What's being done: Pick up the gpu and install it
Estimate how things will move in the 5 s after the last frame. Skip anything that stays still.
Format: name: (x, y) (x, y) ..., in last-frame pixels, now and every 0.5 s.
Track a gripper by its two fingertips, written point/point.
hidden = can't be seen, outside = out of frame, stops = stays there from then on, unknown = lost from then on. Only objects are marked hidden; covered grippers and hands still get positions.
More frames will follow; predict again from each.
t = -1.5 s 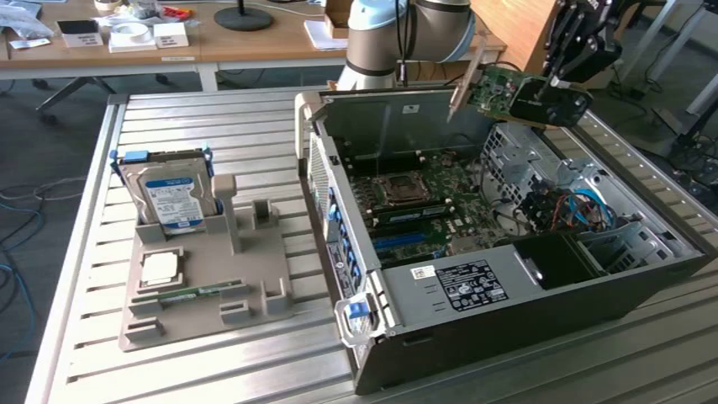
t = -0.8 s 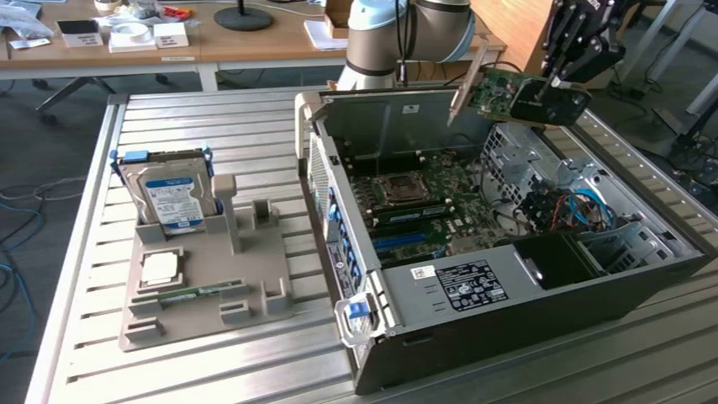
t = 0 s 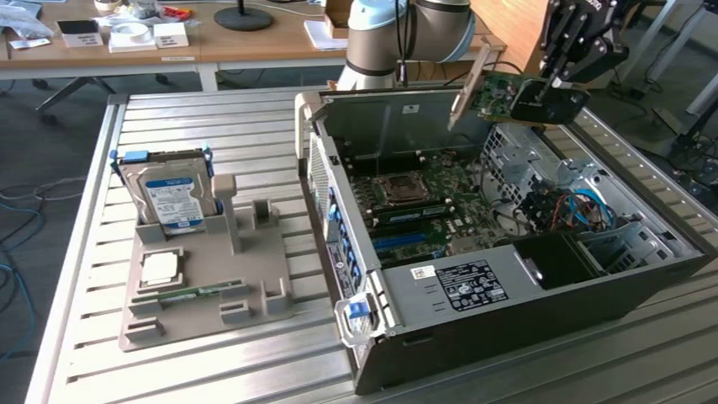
graphics card: (521, 95) (520, 96) (519, 97) (519, 97) (518, 98) (518, 98) (516, 101) (514, 105) stops

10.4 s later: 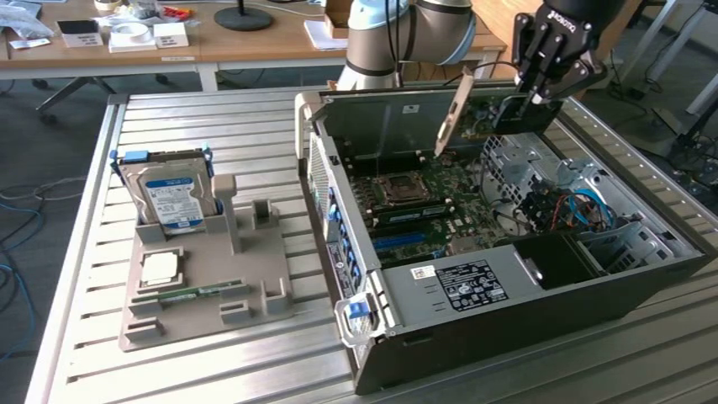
graphics card: (498, 113) (496, 114) (495, 117) (492, 120) (490, 124) (487, 128) (485, 131) (484, 133) (482, 135) stops
gripper: (517, 104)/(524, 113) (516, 105)/(523, 114) (513, 108)/(521, 117) (511, 112)/(519, 120) (510, 113)/(518, 122) (507, 118)/(514, 127) (504, 122)/(511, 130) (504, 122)/(511, 130) (504, 122)/(511, 131) (500, 124)/(507, 133) (496, 129)/(503, 138)

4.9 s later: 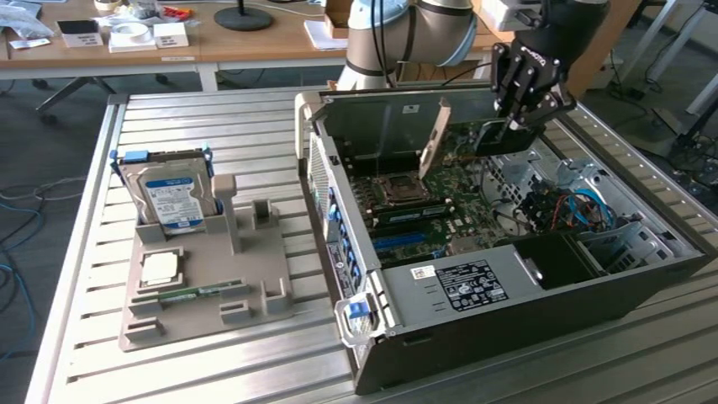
graphics card: (479, 138) (479, 139) (478, 139) (477, 139) (474, 140) (470, 142) (468, 146) (466, 148) stops
gripper: (497, 128)/(504, 137) (496, 129)/(503, 138) (496, 129)/(503, 138) (496, 129)/(503, 138) (491, 130)/(498, 139) (489, 131)/(495, 140) (487, 135)/(493, 144) stops

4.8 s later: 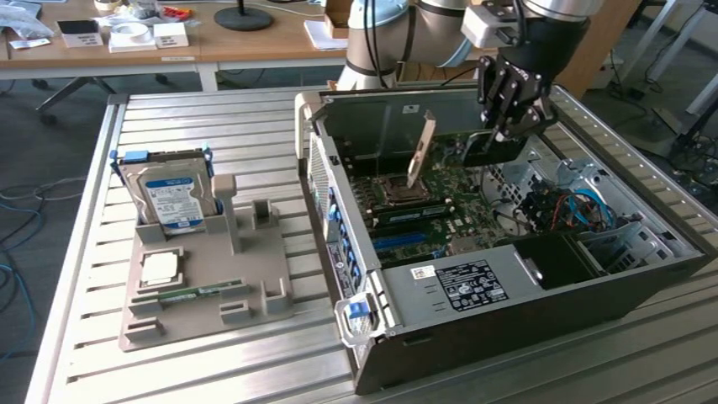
graphics card: (464, 150) (462, 153) (460, 156) (459, 159) (457, 160) (455, 162) (454, 164) (453, 166) (451, 168) stops
gripper: (484, 139)/(490, 148) (483, 141)/(489, 150) (481, 144)/(486, 153) (478, 148)/(484, 156) (477, 149)/(483, 157) (475, 149)/(481, 158) (473, 152)/(479, 161) (471, 156)/(477, 165) (470, 158)/(476, 167) stops

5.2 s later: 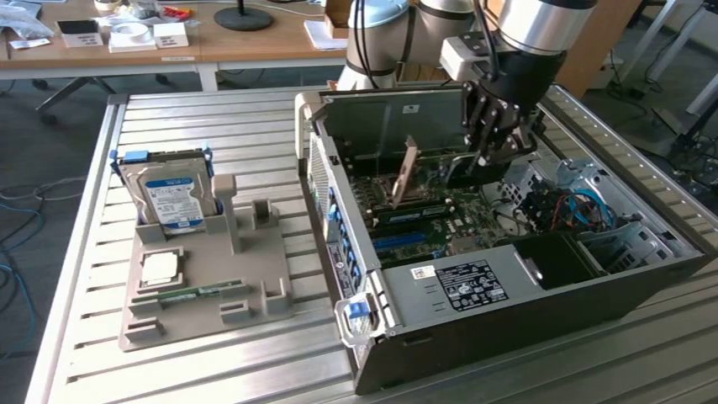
graphics card: (449, 173) (447, 174) (446, 174) (445, 174) (444, 177) (442, 180) (440, 183) (438, 186) (436, 188) (434, 191) (433, 193)
gripper: (468, 162)/(474, 171) (467, 163)/(472, 172) (467, 163)/(472, 172) (466, 163)/(471, 172) (464, 164)/(470, 173) (463, 167)/(468, 176) (461, 171)/(466, 180) (458, 174)/(464, 184) (457, 176)/(462, 185) (455, 179)/(460, 189) (453, 182)/(458, 191)

